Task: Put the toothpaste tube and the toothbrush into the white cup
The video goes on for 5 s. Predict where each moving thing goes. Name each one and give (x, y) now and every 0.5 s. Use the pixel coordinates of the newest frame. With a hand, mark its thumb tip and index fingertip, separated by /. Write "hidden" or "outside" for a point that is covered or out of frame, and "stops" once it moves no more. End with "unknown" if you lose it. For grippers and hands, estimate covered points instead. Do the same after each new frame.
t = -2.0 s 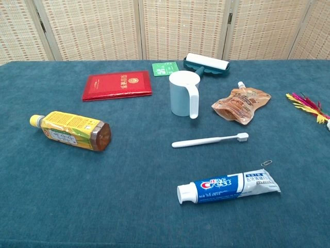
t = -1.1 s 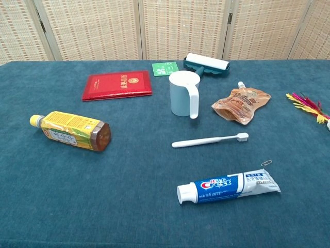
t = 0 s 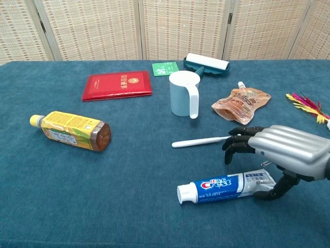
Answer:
blue and white toothpaste tube: (228, 187) (228, 183) (272, 148) (326, 124) (312, 118) (253, 131) (243, 138) (240, 139) (239, 137) (241, 110) (214, 41)
white toothbrush: (210, 141) (210, 141) (210, 141) (210, 141) (210, 141) (210, 141) (198, 126) (193, 120) stops
silver and black robot hand: (256, 195)/(227, 162) (255, 190)/(243, 167) (295, 151)/(284, 133) outside (328, 113)/(316, 101) (277, 109)/(251, 78) (266, 129)/(244, 104) (253, 140)/(236, 121) (244, 140)/(234, 126) (240, 114)/(240, 101) (215, 44)/(219, 34)

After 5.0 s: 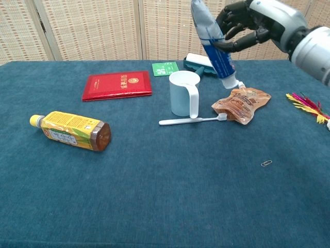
blue and white toothpaste tube: (214, 41) (188, 32) (176, 46) (174, 58) (178, 70) (178, 73) stops
silver and black robot hand: (215, 44)/(219, 34) (187, 35)/(192, 27) (175, 48)/(180, 40) (174, 61)/(177, 52) (180, 72)/(182, 60) (186, 64)/(188, 42) (235, 59)/(228, 44) (242, 103)/(236, 96) (230, 116)/(221, 107) (220, 120)/(212, 112) (220, 123)/(211, 116)

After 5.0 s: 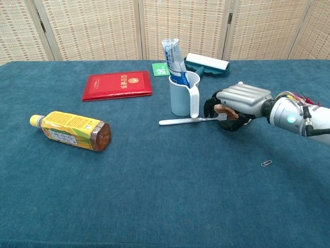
white toothbrush: (193, 120) (196, 125) (197, 129) (198, 130) (201, 131) (202, 131) (202, 133) (202, 136) (202, 137) (202, 137) (206, 132)
silver and black robot hand: (220, 123)/(211, 116) (232, 139)/(216, 133) (228, 144)/(210, 137) (224, 147)/(208, 139) (247, 148)/(229, 140) (257, 147)/(238, 139) (235, 153)/(217, 145) (214, 154)/(194, 147) (195, 134)/(179, 133) (201, 137)/(186, 136) (214, 137)/(199, 136)

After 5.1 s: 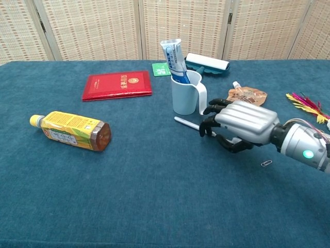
white toothbrush: (208, 131) (208, 129) (208, 129) (208, 130) (209, 138) (220, 155) (221, 156) (221, 156) (222, 156) (230, 155) (238, 157)
silver and black robot hand: (218, 136)/(202, 135) (249, 127)/(233, 126) (227, 126)/(212, 124) (215, 127)/(201, 124) (215, 136)/(200, 133) (229, 154)/(210, 151) (216, 151)/(197, 149) (214, 146)/(197, 143) (210, 149)/(192, 146) (230, 147)/(212, 144) (248, 150)/(232, 143)

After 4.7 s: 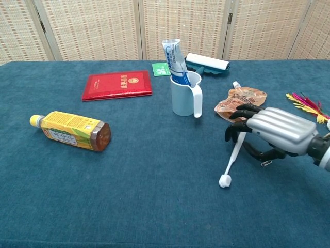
white toothbrush: (235, 154) (240, 158) (242, 160) (242, 160) (243, 161) (245, 154) (246, 104) (225, 54) (196, 44) (187, 58) (175, 79)
silver and black robot hand: (245, 144)/(227, 140) (250, 153)/(235, 144) (248, 159)/(236, 150) (243, 162)/(236, 156) (242, 162)/(237, 158) (242, 157)/(239, 153) (243, 108)/(240, 103) (224, 54)/(223, 50) (196, 45)/(197, 41) (190, 51)/(192, 46) (200, 53)/(201, 45)

